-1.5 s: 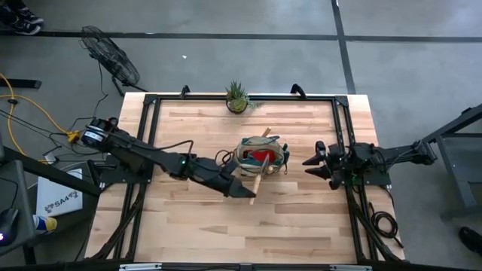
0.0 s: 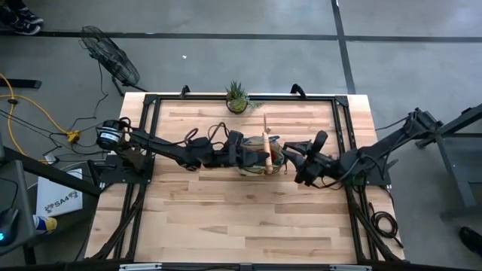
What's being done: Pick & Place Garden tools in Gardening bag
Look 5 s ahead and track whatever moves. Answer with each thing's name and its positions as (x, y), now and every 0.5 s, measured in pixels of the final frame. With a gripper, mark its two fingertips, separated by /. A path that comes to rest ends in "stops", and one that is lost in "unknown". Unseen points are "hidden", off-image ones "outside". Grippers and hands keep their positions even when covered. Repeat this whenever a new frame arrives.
small trowel with wooden handle: (267, 146) (267, 147) (268, 148) (269, 149) (269, 150) (268, 151) (267, 152) (266, 154) (268, 154) (271, 156) (275, 155)
robot's left gripper: (270, 157)/(269, 156) (270, 161)/(269, 161) (269, 166)/(268, 166) (269, 166)/(269, 166) (270, 167)/(269, 166) (270, 167)/(269, 166) (270, 167)/(269, 167) (270, 168)/(269, 167) (271, 169)/(269, 169) (268, 179)/(266, 179) (259, 175)/(257, 178)
robot's right gripper: (282, 150)/(285, 144) (278, 147)/(281, 142) (272, 154)/(274, 151) (270, 157)/(273, 153) (262, 159)/(264, 156) (264, 159)/(265, 156) (263, 160)/(264, 158) (263, 160)/(264, 158) (263, 159)/(264, 157) (265, 157)/(266, 154) (274, 154)/(275, 150)

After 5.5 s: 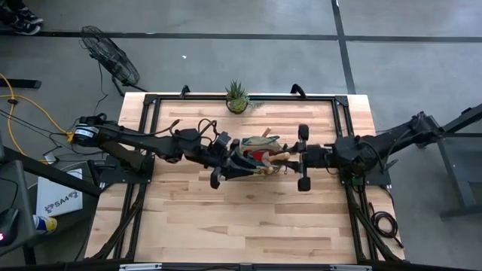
small trowel with wooden handle: (274, 159) (273, 160) (265, 160) (258, 160) (255, 161) (252, 162) (249, 165) stops
robot's left gripper: (256, 168)/(254, 173) (257, 162)/(255, 169) (253, 152)/(251, 159) (252, 145)/(251, 155) (252, 138)/(253, 156) (253, 146)/(251, 164) (253, 153)/(249, 170) (253, 157)/(247, 174) (252, 161)/(248, 172) (250, 165)/(249, 169) (251, 166)/(249, 170)
robot's right gripper: (274, 159)/(274, 155) (273, 161)/(272, 157) (269, 160)/(268, 156) (256, 160)/(255, 157) (251, 162)/(250, 159) (250, 162)/(249, 159) (246, 172)/(244, 169) (246, 172)/(243, 169) (244, 172)/(241, 169) (244, 174)/(241, 171) (241, 175)/(237, 167)

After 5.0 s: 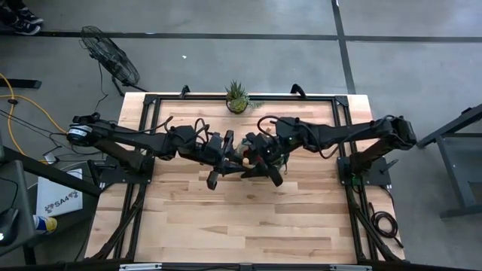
small trowel with wooden handle: (246, 166) (249, 164) (253, 162) (256, 161) (258, 161) (258, 161) (258, 162) (258, 162) (258, 163) (260, 167) (260, 168)
robot's left gripper: (251, 166)/(249, 170) (252, 159)/(251, 163) (257, 159)/(257, 163) (263, 157)/(263, 160) (263, 154)/(264, 158) (263, 155)/(264, 159) (262, 157)/(263, 160) (261, 158)/(263, 161) (263, 158)/(264, 161) (260, 156)/(264, 168) (245, 152)/(248, 164)
robot's right gripper: (241, 175)/(237, 167) (266, 176)/(264, 169) (286, 163)/(287, 155) (296, 174)/(294, 166) (309, 172)/(305, 164) (309, 172)/(306, 164) (309, 173)/(306, 165) (316, 170)/(312, 162) (321, 169)/(317, 161) (324, 168)/(320, 160) (324, 166)/(320, 158)

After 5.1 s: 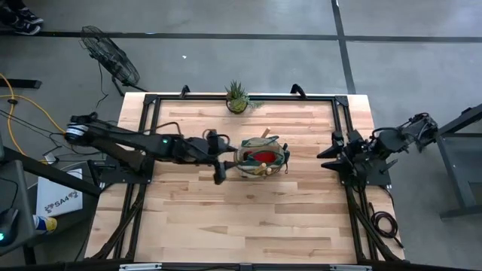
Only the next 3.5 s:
robot's left gripper: (239, 150)/(242, 162) (218, 153)/(219, 166) (201, 154)/(200, 165) (192, 149)/(191, 159) (191, 145)/(191, 154) stops
robot's right gripper: (322, 165)/(318, 158) (313, 165)/(309, 158) (316, 162)/(312, 155) (314, 162)/(310, 155) (311, 162)/(307, 156) (305, 159)/(303, 153) (303, 150)/(303, 144) (303, 149)/(303, 142)

